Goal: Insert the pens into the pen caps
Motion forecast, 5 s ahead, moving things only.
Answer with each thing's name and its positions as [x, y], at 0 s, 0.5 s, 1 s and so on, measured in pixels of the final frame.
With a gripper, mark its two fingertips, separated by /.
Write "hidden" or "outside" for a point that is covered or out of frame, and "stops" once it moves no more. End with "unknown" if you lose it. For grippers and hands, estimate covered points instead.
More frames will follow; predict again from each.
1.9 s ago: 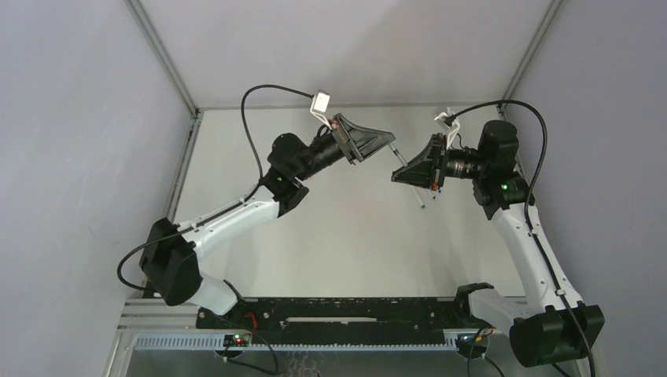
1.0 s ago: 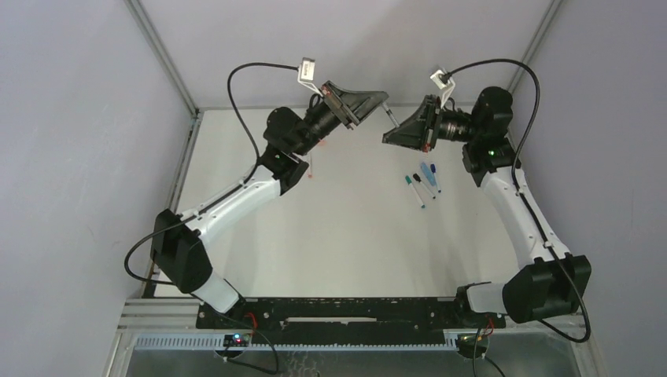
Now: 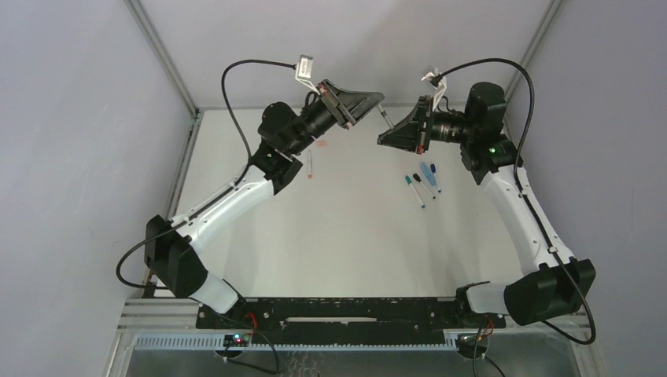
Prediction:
grey pen: [389, 120] hidden hidden [401, 150] [411, 163] [424, 177] [423, 183] [422, 187] [422, 192] stops
robot's left gripper: [383, 97]/[383, 97] [391, 131]/[397, 132] [381, 144]/[388, 147] [366, 149]/[373, 155] [330, 147]/[340, 152] [324, 153]/[335, 157] [322, 157]/[334, 160] [323, 159]/[335, 161] [323, 159]/[335, 160] [320, 161]/[333, 161] [303, 170]/[318, 165]
robot's right gripper: [377, 139]/[377, 139] [370, 154]/[370, 154] [379, 163]/[379, 162] [394, 169]/[394, 168] [408, 182]/[409, 181] [424, 195]/[425, 194] [426, 197]/[427, 197] [424, 196]/[426, 196] [423, 198]/[427, 197] [426, 194]/[430, 193] [428, 187]/[432, 185]

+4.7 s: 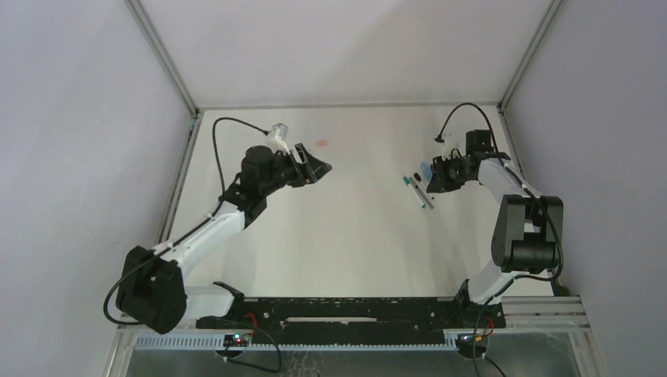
white pen with orange tip: hidden hidden hidden [309, 162] [307, 155] [305, 149] [306, 147] [309, 148] [318, 151] [333, 158] [346, 163]
orange pen cap: [321, 143] [321, 143] [321, 143] [321, 143] [321, 143] [321, 143] [321, 143] [322, 143] [328, 145] [341, 147] [353, 150]
robot's left gripper: [315, 169]/[330, 166] [302, 166]/[313, 163] [305, 165]/[313, 163] [307, 170]/[311, 169] [308, 165]/[308, 164] [304, 153]/[306, 152] [305, 153]/[308, 152] [309, 153]/[310, 153] [319, 156]/[320, 156] [331, 161]/[332, 162] [342, 168]/[343, 168]

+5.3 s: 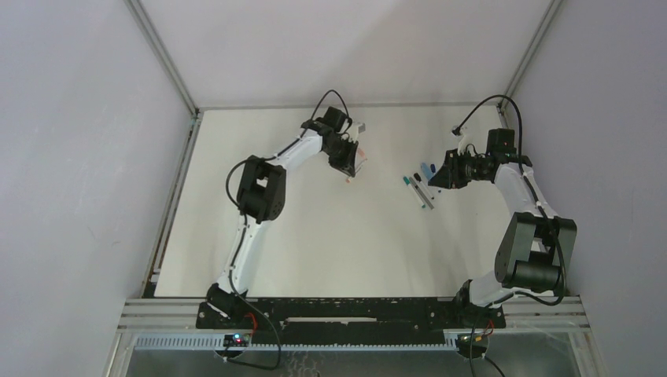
white pen with orange tip: [356, 171] [356, 178] [356, 178] [356, 178] [356, 178] [356, 178] [356, 178] [356, 178] [358, 179] stops
orange pen cap: [361, 152] [361, 152] [361, 152] [361, 152] [361, 152] [361, 152] [361, 152] [361, 152] hidden hidden [333, 209]
robot's left gripper: [353, 175]/[354, 176] [354, 182]/[356, 182] [348, 176]/[354, 176] [305, 153]/[316, 156] [286, 165]/[299, 167] [284, 165]/[297, 166] [283, 165]/[296, 166] [282, 163]/[295, 164] [282, 163]/[295, 164] [281, 160]/[294, 162] [280, 176]/[292, 177]
robot's right gripper: [429, 182]/[433, 181] [429, 179]/[433, 178] [422, 180]/[426, 179] [372, 145]/[377, 140] [361, 147]/[368, 142] [356, 147]/[362, 143] [356, 148]/[361, 145] [356, 151]/[360, 149] [355, 157]/[356, 156] [336, 206]/[339, 203] [336, 193]/[341, 186]

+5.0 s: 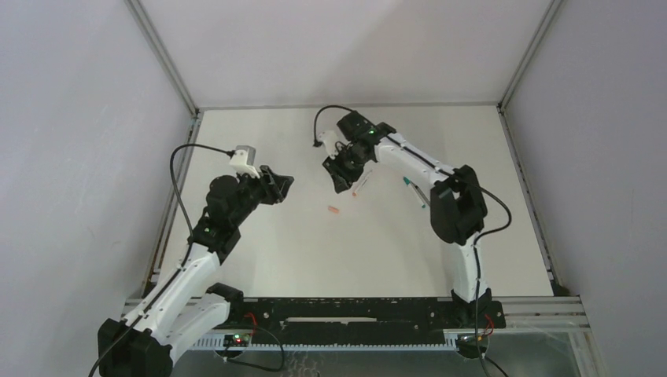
white pen with orange tip: [362, 183] [361, 183] [361, 183] [365, 188] [369, 192] [371, 188] [370, 178] [367, 176] [366, 173] [360, 151] [356, 130]
robot's left gripper: [280, 176]/[292, 177] [276, 176]/[292, 175] [277, 177]/[292, 174] [282, 178]/[297, 175] [296, 175]/[306, 169] [333, 183]/[338, 174] [357, 168]/[361, 159] [364, 167]/[365, 165] [364, 159]/[364, 159] [354, 125]/[354, 125] [358, 116]/[358, 116]
robot's right gripper: [337, 191]/[343, 183] [349, 179]/[368, 175] [356, 183]/[367, 183] [360, 184]/[368, 184] [365, 189]/[366, 189] [376, 187]/[378, 187] [369, 176]/[370, 175] [362, 179]/[363, 178] [364, 175]/[369, 171] [372, 159]/[373, 148] [354, 150]/[356, 142]

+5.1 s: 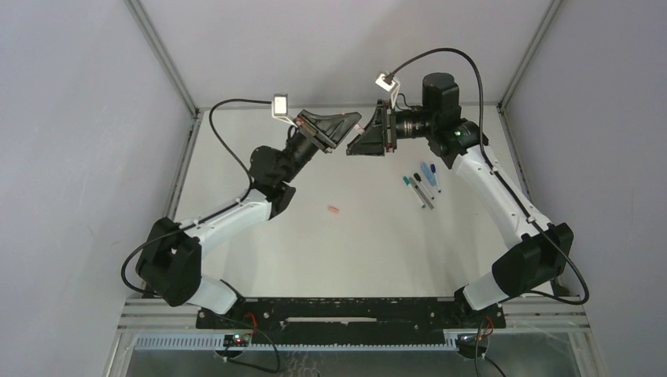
white pen with orange tip: [354, 124] [355, 124] [355, 124] [370, 140] [384, 154] [392, 159] [399, 165] [400, 164] [402, 163] [402, 167] [402, 172]
robot's left gripper: [358, 115]/[358, 115] [357, 112]/[357, 113] [357, 113]/[357, 113] [352, 112]/[355, 113] [300, 129]/[314, 127] [323, 190]/[323, 190] [323, 218]/[323, 218] [334, 213]/[334, 213] [341, 208]/[342, 208] [343, 181]/[346, 182] [315, 146]/[334, 158]
robot's right gripper: [348, 150]/[349, 146] [350, 147]/[350, 144] [352, 146]/[352, 144] [356, 147]/[356, 145] [383, 180]/[383, 178] [397, 180]/[398, 178] [399, 181]/[400, 179] [400, 179]/[401, 178] [401, 179]/[402, 177] [402, 183]/[403, 181] [401, 188]/[402, 187]

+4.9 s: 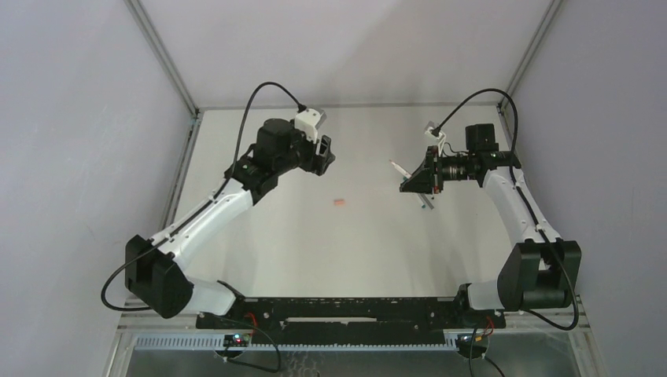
white pen with orange tip: [402, 172] [402, 173] [402, 173] [406, 172] [406, 172] [401, 168] [392, 161] [382, 153] [370, 145] [359, 137] [351, 131]
orange pen cap: [339, 202] [339, 202] [339, 202] [339, 202] [338, 202] [337, 187] [335, 161] [334, 140] [331, 128] [328, 116] [326, 108]
robot's left gripper: [316, 146]/[334, 157] [319, 175]/[339, 189] [335, 184]/[348, 199] [336, 198]/[343, 206] [340, 199]/[343, 203] [337, 205]/[337, 205] [326, 185]/[326, 185] [327, 119]/[327, 119] [313, 100]/[313, 100] [317, 105]/[317, 105] [322, 106]/[322, 106]
robot's right gripper: [401, 187]/[402, 185] [401, 189]/[402, 187] [401, 189]/[402, 187] [405, 187]/[406, 185] [405, 187]/[406, 185] [406, 186]/[407, 184] [393, 195]/[394, 193] [382, 161]/[383, 158] [353, 152]/[354, 148] [344, 152]/[345, 149] [341, 152]/[342, 149]

